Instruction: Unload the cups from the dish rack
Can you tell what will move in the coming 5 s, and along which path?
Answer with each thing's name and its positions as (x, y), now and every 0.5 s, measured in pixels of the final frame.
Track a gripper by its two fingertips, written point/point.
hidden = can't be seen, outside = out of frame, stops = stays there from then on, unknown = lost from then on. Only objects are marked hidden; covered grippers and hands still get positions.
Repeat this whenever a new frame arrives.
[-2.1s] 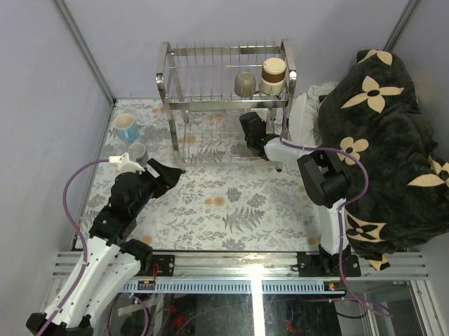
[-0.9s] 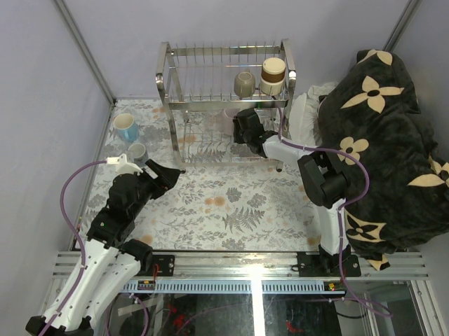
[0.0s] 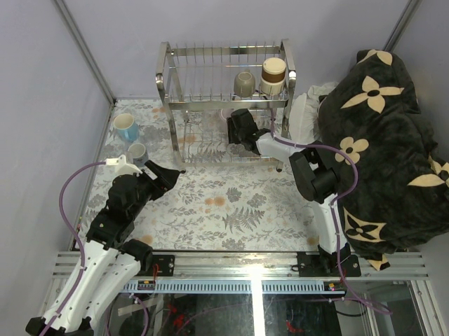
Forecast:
pink mug: (229, 121) (229, 121) (227, 120) (227, 120) (228, 120) (228, 120) (230, 121) (228, 122) (226, 125) (221, 129) (216, 135)
robot's right gripper: (231, 136)/(239, 135) (231, 134)/(239, 133) (234, 135)/(237, 134) (234, 135)/(238, 134) (234, 134)/(238, 134) (235, 135)/(239, 135) (237, 137)/(241, 136) (235, 135)/(239, 134) (228, 142)/(232, 141) (218, 144)/(221, 143) (217, 151)/(220, 151)

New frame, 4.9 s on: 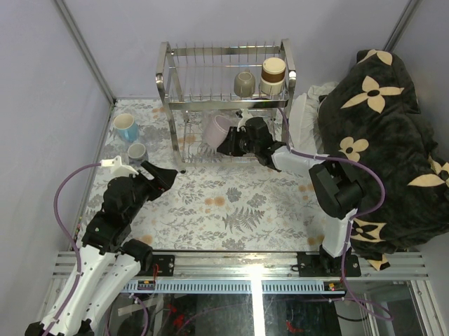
pink mug: (217, 132) (210, 143) (206, 160) (211, 172) (214, 168) (213, 164) (209, 165) (204, 167) (198, 167) (195, 168) (193, 170)
robot's left gripper: (162, 179)/(176, 170) (162, 181)/(175, 172) (161, 181)/(175, 172) (166, 181)/(179, 172) (187, 183)/(197, 177) (193, 175)/(196, 176) stops
robot's right gripper: (218, 150)/(220, 150) (210, 160)/(213, 160) (208, 178)/(211, 177) (214, 191)/(217, 189) (217, 183)/(220, 181) (212, 183)/(214, 182) (208, 186)/(210, 184) (202, 189)/(204, 188) (195, 188)/(197, 187) (193, 190)/(195, 189) (192, 193)/(193, 192)

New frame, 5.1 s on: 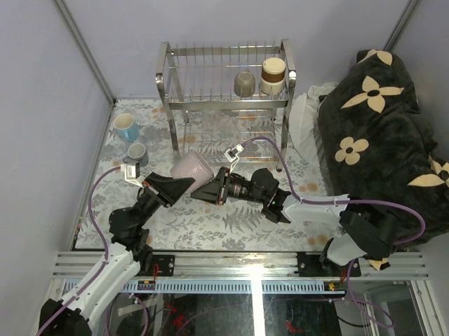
pink mug: (192, 171) (188, 172) (185, 174) (181, 176) (163, 184) (148, 182) (150, 174) (155, 170) (155, 169) (156, 167) (157, 166)
robot's left gripper: (194, 176)/(194, 176) (193, 176)/(193, 176) (194, 176)/(194, 176) (187, 172)/(188, 172) (170, 182)/(171, 181) (151, 169)/(152, 168) (158, 164)/(159, 164) (164, 162)/(165, 161) (163, 161)/(164, 160) (164, 160)/(165, 159) (163, 159)/(167, 157)
robot's right gripper: (191, 194)/(192, 193) (190, 195)/(191, 193) (189, 197)/(193, 191) (201, 197)/(210, 187) (224, 196)/(237, 184) (233, 202)/(247, 190) stops

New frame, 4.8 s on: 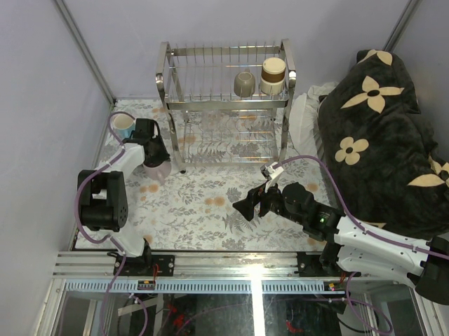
robot's left gripper: (164, 159)/(167, 157) (157, 156)/(165, 152) (146, 158)/(156, 151) (148, 175)/(161, 164) (147, 177)/(163, 165) stops
robot's right gripper: (233, 204)/(248, 192) (233, 204)/(248, 192) (234, 203)/(249, 191) (221, 194)/(238, 184) (200, 166)/(220, 158) (203, 135)/(223, 130) (203, 131)/(223, 125) (201, 122)/(222, 117) (199, 118)/(219, 113) (199, 112)/(219, 108) (200, 113)/(219, 108)

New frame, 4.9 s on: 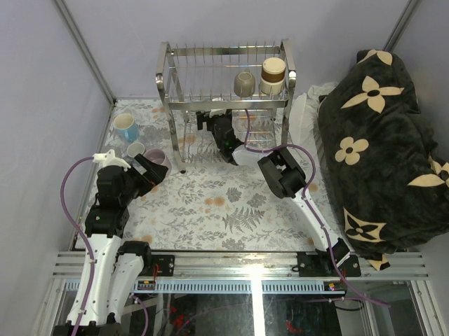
clear glass tumbler: (211, 121) (211, 121) (212, 123) (214, 125) (215, 136) (224, 141) (230, 145) (226, 151) (224, 151) stops
robot's left gripper: (150, 179)/(166, 167) (150, 179)/(166, 167) (150, 179)/(166, 167) (150, 179)/(166, 167) (149, 179)/(166, 167) (154, 179)/(169, 168) (174, 178)/(181, 170) (189, 171)/(192, 169) (215, 175)/(220, 176) (216, 168)/(219, 171) (214, 166)/(217, 170)
robot's right gripper: (200, 114)/(220, 109) (201, 110)/(218, 106) (202, 112)/(219, 108) (205, 118)/(221, 113) (203, 128)/(221, 122) (212, 138)/(230, 134) (224, 148)/(236, 144) (221, 150)/(229, 148) (220, 151)/(228, 148) (220, 150)/(227, 147) (218, 154)/(225, 149)

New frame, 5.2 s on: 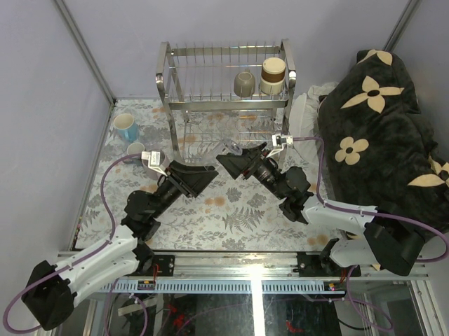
clear glass tumbler: (222, 153) (221, 153) (220, 154) (217, 156) (217, 159) (211, 161) (179, 165) (152, 175) hidden (117, 176) (118, 177)
robot's left gripper: (215, 166)/(217, 169) (214, 164)/(212, 166) (213, 162)/(211, 163) (212, 162)/(211, 162) (211, 165)/(211, 165) (209, 163)/(209, 163) (183, 160)/(183, 160) (154, 173)/(154, 173) (146, 171)/(146, 170) (125, 167)/(126, 166) (118, 172)/(119, 172)
robot's right gripper: (218, 155)/(226, 149) (217, 156)/(224, 149) (216, 157)/(223, 149) (216, 159)/(221, 150) (217, 163)/(222, 154) (224, 168)/(234, 156) (238, 175)/(253, 163) (239, 179)/(255, 166) (237, 180)/(253, 169) stops

